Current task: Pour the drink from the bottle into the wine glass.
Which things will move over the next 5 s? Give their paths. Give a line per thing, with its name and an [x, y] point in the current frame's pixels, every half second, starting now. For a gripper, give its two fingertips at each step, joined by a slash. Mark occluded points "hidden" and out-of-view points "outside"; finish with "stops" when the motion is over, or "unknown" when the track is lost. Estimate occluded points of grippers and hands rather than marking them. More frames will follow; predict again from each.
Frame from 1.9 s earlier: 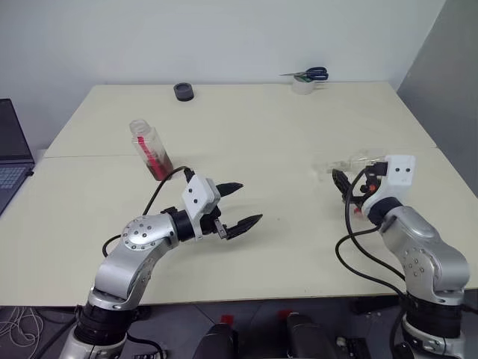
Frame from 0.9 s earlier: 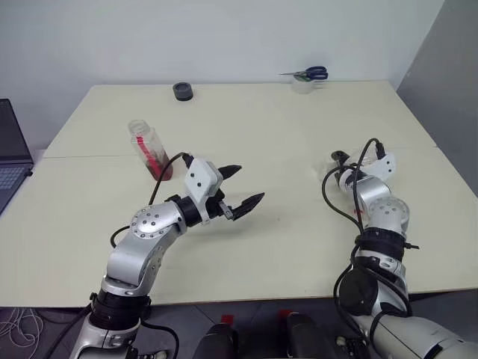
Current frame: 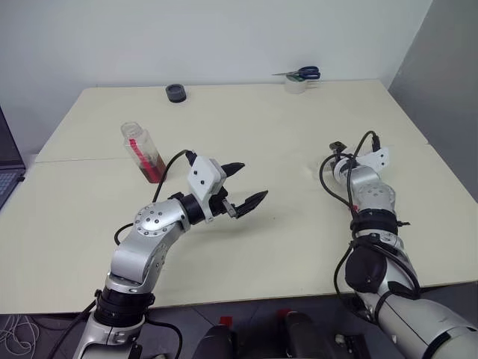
clear wine glass: [354, 162] [349, 158] [326, 139] [335, 149] [331, 162] [274, 141] [242, 150] [237, 153] [237, 153] [241, 153] [241, 153]
left gripper: [245, 165]/[269, 191] [247, 166]/[270, 193] [231, 191]/[253, 216] [222, 213]/[244, 239] [223, 219]/[245, 245] [209, 208]/[233, 230] [178, 211]/[210, 229] [171, 206]/[204, 224] [174, 208]/[207, 224] [171, 206]/[203, 217] [142, 186]/[178, 188]
right gripper: [332, 150]/[353, 159] [336, 155]/[346, 159] [314, 150]/[321, 150] [320, 164]/[328, 162] [316, 173]/[327, 172] [264, 155]/[275, 154] [234, 162]/[245, 161] [227, 167]/[245, 162] [222, 180]/[250, 165] [262, 191]/[282, 174] [271, 201]/[286, 169]

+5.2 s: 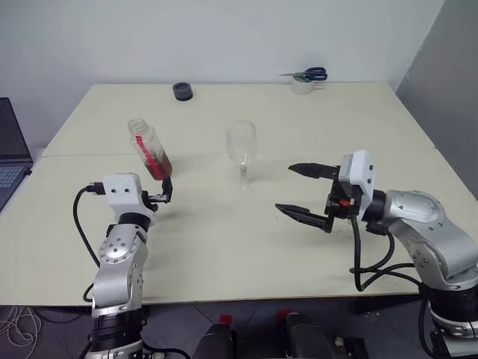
clear bottle with red stripe: [151, 150] [151, 150] [151, 150] [151, 150] [151, 150] [151, 150] [150, 149] [164, 127] [192, 95] [202, 98] [205, 104]
left gripper: [130, 178]/[168, 176] [125, 174]/[164, 171] [124, 169]/[162, 166] [126, 160]/[164, 158] [132, 152]/[170, 150] [138, 149]/[171, 147] [140, 151]/[164, 148] [155, 128]/[178, 128] [185, 91]/[207, 101] [197, 88]/[211, 105] [203, 90]/[205, 112]
right gripper: [275, 205]/[288, 168] [271, 200]/[287, 165] [275, 197]/[292, 163] [275, 194]/[293, 162] [275, 192]/[294, 159] [275, 191]/[294, 159] [273, 190]/[293, 157] [274, 174]/[297, 144] [274, 146]/[301, 120] [269, 135]/[299, 110] [268, 135]/[297, 111]

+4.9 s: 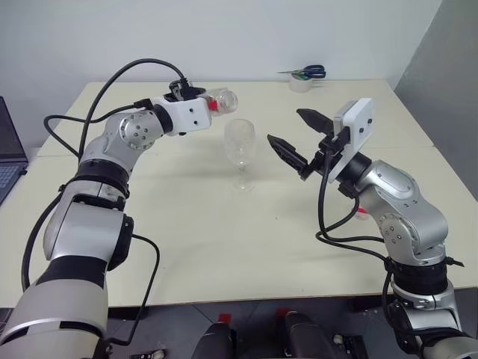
clear bottle with red stripe: [205, 104] [205, 104] [205, 98] [205, 94] [203, 92] [201, 90] [201, 87] [201, 85] [203, 82] [208, 70] [155, 107]
left gripper: [203, 90]/[205, 111] [205, 89]/[203, 112] [207, 83]/[202, 107] [207, 79]/[200, 103] [206, 78]/[199, 101] [204, 76]/[196, 99] [205, 72]/[196, 96] [205, 71]/[196, 94] [205, 68]/[200, 92] [203, 58]/[225, 77] [142, 111]/[168, 108]
right gripper: [267, 135]/[297, 111] [268, 138]/[297, 114] [267, 137]/[297, 114] [268, 136]/[297, 113] [268, 136]/[297, 112] [267, 135]/[297, 112] [268, 135]/[298, 111] [268, 135]/[298, 111] [268, 135]/[298, 111] [266, 139]/[295, 115] [267, 218]/[279, 179]

